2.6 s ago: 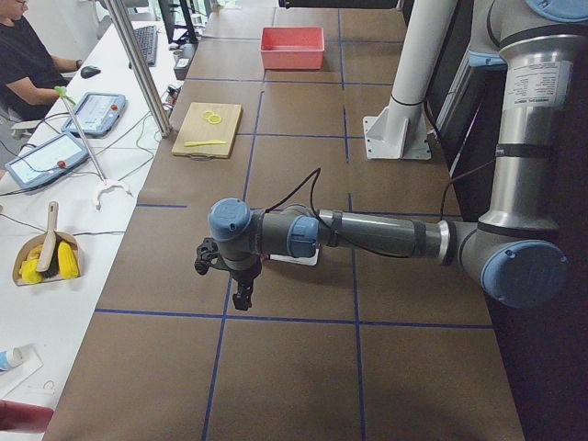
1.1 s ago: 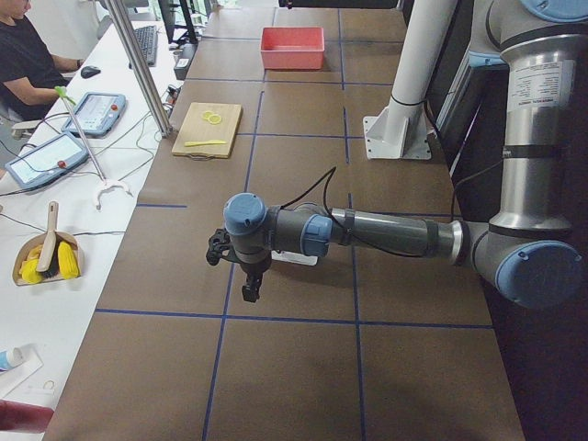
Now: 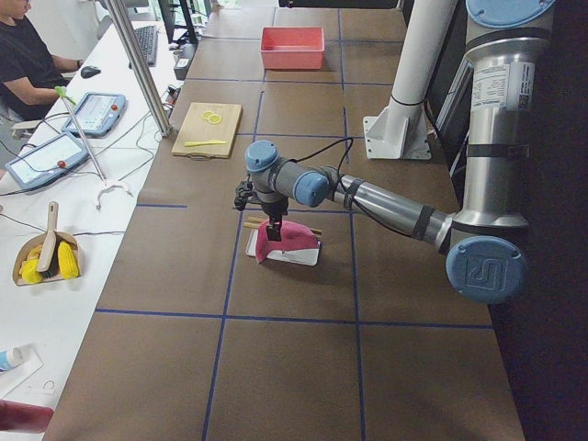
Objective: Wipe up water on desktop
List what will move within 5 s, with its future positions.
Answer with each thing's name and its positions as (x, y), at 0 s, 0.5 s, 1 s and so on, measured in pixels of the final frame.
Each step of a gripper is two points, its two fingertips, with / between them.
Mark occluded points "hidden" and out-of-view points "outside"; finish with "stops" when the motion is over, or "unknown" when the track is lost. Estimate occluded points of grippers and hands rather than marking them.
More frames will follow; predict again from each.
pink cloth: (284, 240) (284, 240) (284, 240) (283, 235) (279, 209) (277, 179) (292, 137) (291, 119) (284, 108) (280, 100) (281, 97)
robot's left gripper: (279, 240)/(284, 217) (279, 240)/(284, 220) (281, 233)/(283, 227) (282, 229)/(282, 228) (280, 208)/(280, 207) (277, 161)/(277, 160) (293, 123)/(293, 123) (288, 105)/(288, 104) (279, 96)/(279, 96) (278, 90)/(278, 89) (279, 88)/(279, 87)
robot's right gripper: (292, 7)/(287, 1) (292, 7)/(287, 1) (292, 7)/(287, 1) (292, 7)/(287, 1) (291, 7)/(286, 1) (291, 7)/(285, 1) (291, 10)/(285, 5) (291, 23)/(284, 19) (288, 47)/(280, 42) (293, 68)/(282, 62) (298, 81)/(285, 75)

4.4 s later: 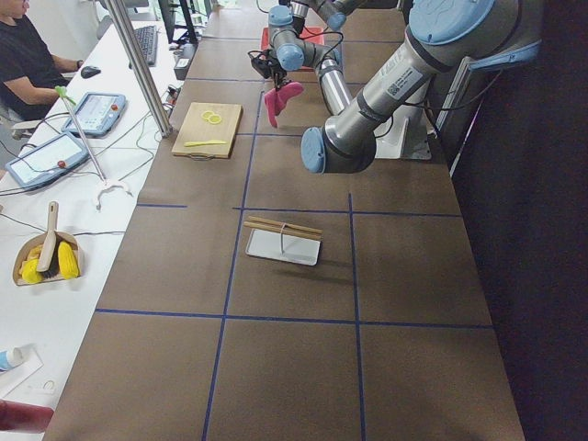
pink cloth: (279, 100) (280, 97) (281, 95) (282, 95) (283, 95) (285, 95) (291, 97) (302, 100) (305, 97) (308, 94) (310, 95)
robot's left gripper: (278, 91)/(277, 90) (279, 88)/(279, 88) (280, 85)/(280, 84) (281, 83)/(280, 83) (281, 83)/(280, 82) (282, 84)/(278, 80) (280, 85)/(273, 77) (269, 106)/(263, 95) (256, 132)/(250, 117) (255, 146)/(248, 129) (255, 154)/(247, 136)
robot's right gripper: (292, 64)/(281, 58) (297, 79)/(284, 73) (300, 86)/(287, 79) (299, 88)/(287, 80) (293, 86)/(288, 82) (290, 83)/(289, 83) (294, 81)/(294, 80) (311, 89)/(311, 88) (313, 106)/(313, 105) (306, 105)/(306, 105) (307, 79)/(307, 78)

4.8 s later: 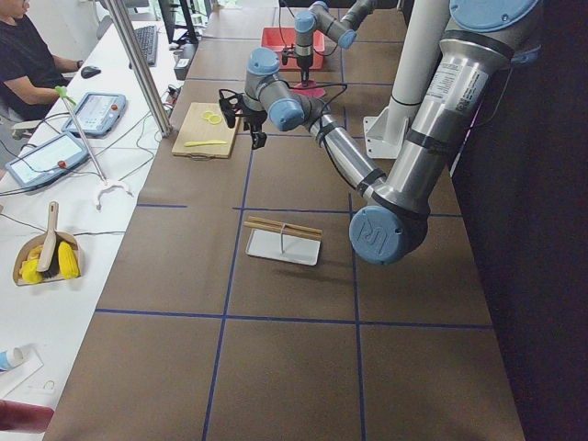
pink cloth: (310, 92) (311, 101) (312, 110) (305, 104) (296, 92) (301, 102) (306, 112) (299, 85) (289, 45) (285, 29) (288, 37)
robot's left gripper: (254, 149)/(247, 132) (255, 166)/(249, 148) (254, 178)/(248, 159) (254, 178)/(249, 159) (255, 179)/(249, 161) (256, 183)/(250, 164) (255, 190)/(251, 170) (254, 195)/(251, 175) (256, 203)/(253, 183) (258, 207)/(255, 187) (258, 208)/(255, 186)
robot's right gripper: (305, 87)/(305, 87) (307, 82)/(307, 81) (308, 116)/(308, 116) (298, 112)/(298, 111) (297, 90)/(297, 89) (307, 108)/(307, 108) (307, 119)/(307, 119) (294, 82)/(294, 81) (286, 28)/(286, 28) (293, 12)/(293, 11) (295, 20)/(295, 19)

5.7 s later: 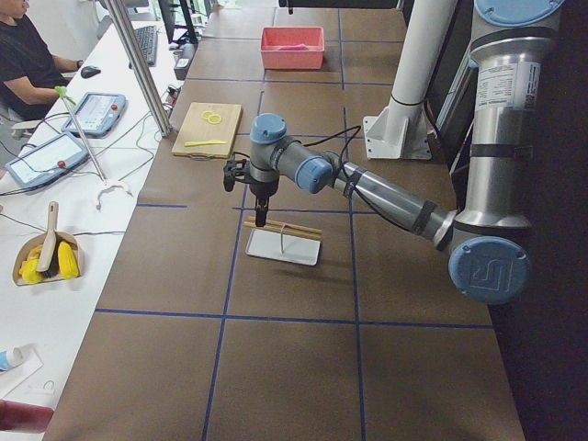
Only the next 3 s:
robot's left gripper: (260, 227)/(262, 203) (260, 269)/(268, 241) (272, 285)/(277, 253) (288, 296)/(291, 264) (286, 294)/(290, 262) (285, 300)/(288, 268) (282, 299)/(286, 267)
robot's right gripper: (291, 13)/(290, 4) outside outside outside stops

